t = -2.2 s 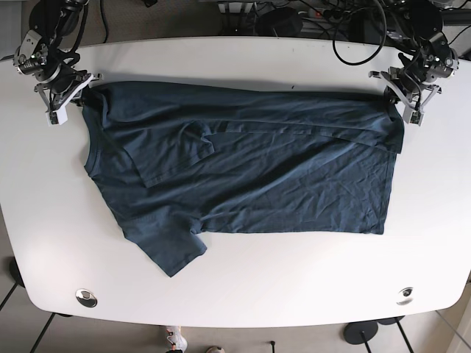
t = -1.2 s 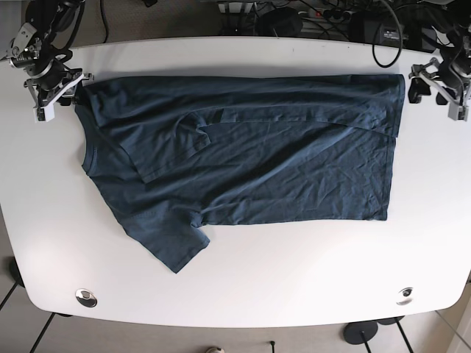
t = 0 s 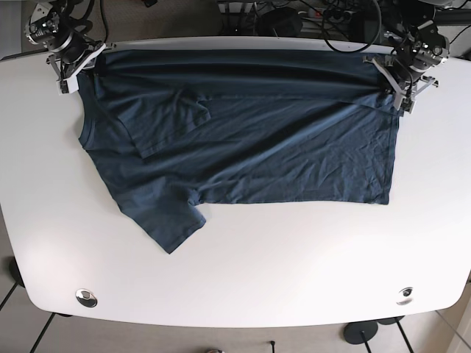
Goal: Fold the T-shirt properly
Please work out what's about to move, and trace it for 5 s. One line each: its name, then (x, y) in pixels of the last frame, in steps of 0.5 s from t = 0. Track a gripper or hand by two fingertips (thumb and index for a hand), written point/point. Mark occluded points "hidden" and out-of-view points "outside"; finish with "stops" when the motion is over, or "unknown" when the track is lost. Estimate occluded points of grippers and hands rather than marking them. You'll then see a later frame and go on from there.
dark blue T-shirt: (230, 132) (231, 129) (231, 125) (231, 123) (232, 123) (232, 123) (232, 123) (237, 131) (230, 105) (231, 101) (231, 98)
robot's left gripper: (391, 89)/(390, 89) (418, 129)/(394, 124) (420, 184)/(397, 182) (421, 188)/(398, 187) (395, 188)/(375, 188) (391, 188)/(364, 189) (373, 190)/(372, 190) (390, 199)/(388, 199) (391, 134)/(390, 134) (401, 115)/(379, 110) (405, 128)/(382, 123)
robot's right gripper: (101, 74)/(95, 75) (106, 104)/(73, 111) (112, 200)/(83, 200) (132, 203)/(112, 200) (125, 197)/(123, 197) (125, 197)/(124, 197) (123, 198)/(122, 198) (93, 192)/(91, 192) (88, 127)/(86, 127) (95, 100)/(71, 103) (122, 144)/(93, 149)

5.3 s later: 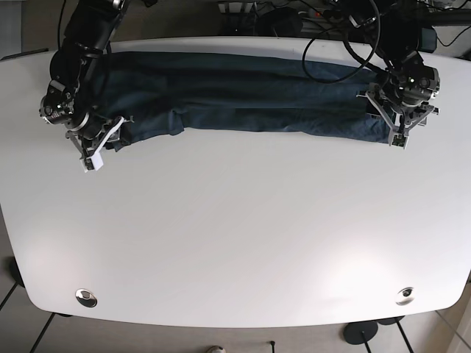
dark blue T-shirt: (232, 96) (231, 96) (231, 96) (230, 96) (232, 127) (235, 132) (229, 132) (213, 133) (197, 133) (191, 134) (191, 134)
robot's left gripper: (399, 120)/(376, 115) (392, 120)/(370, 115) (391, 120)/(369, 116) (393, 120)/(370, 115) (387, 137)/(371, 134) (408, 128)/(384, 135) (371, 136)/(368, 137) (312, 148)/(310, 147) (230, 141)/(228, 139) (209, 152)/(191, 130) (247, 193)/(229, 178)
robot's right gripper: (126, 143)/(114, 145) (87, 126)/(85, 126) (82, 108)/(47, 107) (112, 100)/(101, 101) (114, 149)/(103, 150) (113, 149)/(102, 151) (113, 149)/(102, 151) (113, 150)/(103, 151) (113, 150)/(103, 151) (113, 150)/(103, 151) (112, 155)/(101, 156)

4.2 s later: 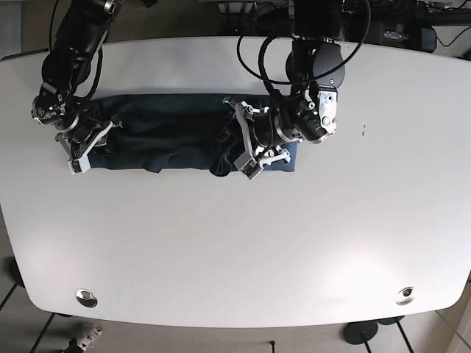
dark blue T-shirt: (191, 133) (191, 134) (191, 134) (191, 135) (191, 135) (190, 134) (187, 134) (187, 134) (200, 136) (201, 136) (206, 148)
robot's left gripper: (233, 148)/(220, 137) (194, 154)/(178, 129) (261, 172)/(259, 171) (227, 136)/(226, 134) (222, 148)/(221, 146) (191, 120)/(190, 118) (263, 156)/(261, 155) (270, 138)/(269, 136) (298, 143)/(296, 142) (299, 143)/(297, 142) (268, 146)/(266, 146)
robot's right gripper: (113, 150)/(103, 151) (112, 156)/(102, 157) (112, 155)/(101, 156) (112, 155)/(101, 156) (110, 168)/(98, 170) (111, 167)/(100, 169) (89, 171)/(67, 170) (72, 154)/(49, 143) (116, 151)/(94, 146) (114, 143)/(111, 143) (136, 175)/(132, 176)

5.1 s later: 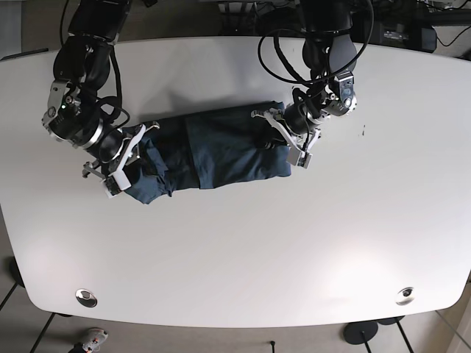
dark blue T-shirt: (207, 151) (216, 152) (225, 153) (225, 151) (226, 151) (227, 151) (227, 151) (224, 157) (221, 165) (228, 169) (234, 170)
robot's left gripper: (264, 146)/(262, 146) (260, 144)/(258, 144) (260, 144)/(258, 144) (260, 145)/(258, 144) (308, 152)/(306, 152) (360, 145)/(359, 145) (287, 150)/(285, 149) (235, 102)/(234, 101) (270, 146)/(269, 145) (279, 193)/(277, 192) (272, 200)/(248, 191)
robot's right gripper: (154, 175)/(150, 177) (225, 166)/(222, 168) (245, 175)/(242, 177) (265, 158)/(237, 180) (228, 161)/(200, 183) (272, 98)/(251, 127) (225, 155)/(196, 181) (205, 201)/(201, 204) (174, 187)/(171, 189) (186, 141)/(182, 144) (187, 134)/(183, 136)

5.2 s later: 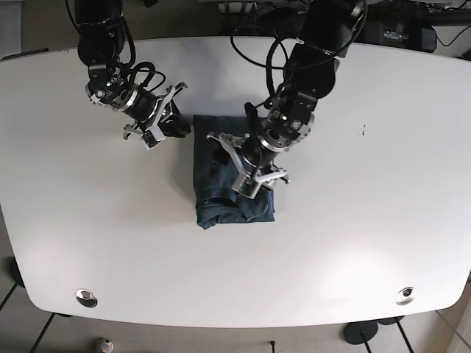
dark blue T-shirt: (234, 170) (255, 169) (375, 148) (470, 131) (469, 134) (468, 134) (468, 134) (468, 134) (468, 134) (466, 149) (456, 209)
camouflage T-shirt: hidden hidden hidden hidden hidden hidden hidden hidden (249, 204) (256, 184) (256, 184)
human hand: outside outside outside outside outside outside outside outside (251, 244)/(273, 220) (455, 138)/(466, 128) (431, 207)/(447, 197)
robot's left gripper: (239, 191)/(215, 178) (269, 168)/(246, 158) (409, 143)/(390, 138) outside/(462, 124) (400, 176)/(378, 168) (328, 139)/(310, 135) (312, 4)/(295, 2) outside (313, 16)/(310, 15) (310, 37)/(307, 37) (315, 66)/(294, 62)
robot's right gripper: (186, 133)/(182, 136) (160, 143)/(156, 145) (166, 146)/(162, 148) (167, 150)/(163, 152) (156, 161)/(151, 162) (113, 129)/(109, 130) (109, 35)/(105, 35) (128, 5)/(124, 6) (114, 26)/(110, 26) (122, 72)/(112, 74) (149, 152)/(119, 161)

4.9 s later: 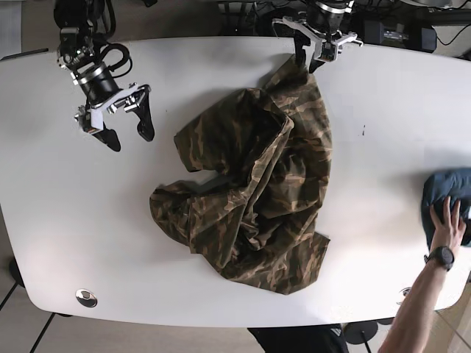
camouflage T-shirt: (256, 184) (256, 184) (256, 184) (258, 184) (258, 184) (258, 186) (260, 186) (261, 204) (261, 278) (246, 224) (232, 168)
robot's left gripper: (310, 59)/(301, 57) (316, 77)/(294, 72) (317, 80)/(294, 75) (347, 84)/(325, 85) (310, 54)/(293, 54) (315, 77)/(300, 80) (330, 92)/(329, 92) (384, 170)/(383, 170) (445, 293)/(444, 293) (418, 200)/(417, 199) (402, 138)/(401, 137)
robot's right gripper: (147, 139)/(118, 147) (138, 203)/(113, 203) (173, 205)/(150, 204) (171, 199)/(170, 199) (171, 198)/(169, 198) (171, 198)/(169, 198) (160, 201)/(158, 201) (114, 257)/(112, 257) (78, 348)/(75, 348) (85, 203)/(83, 203) (89, 105)/(87, 105)

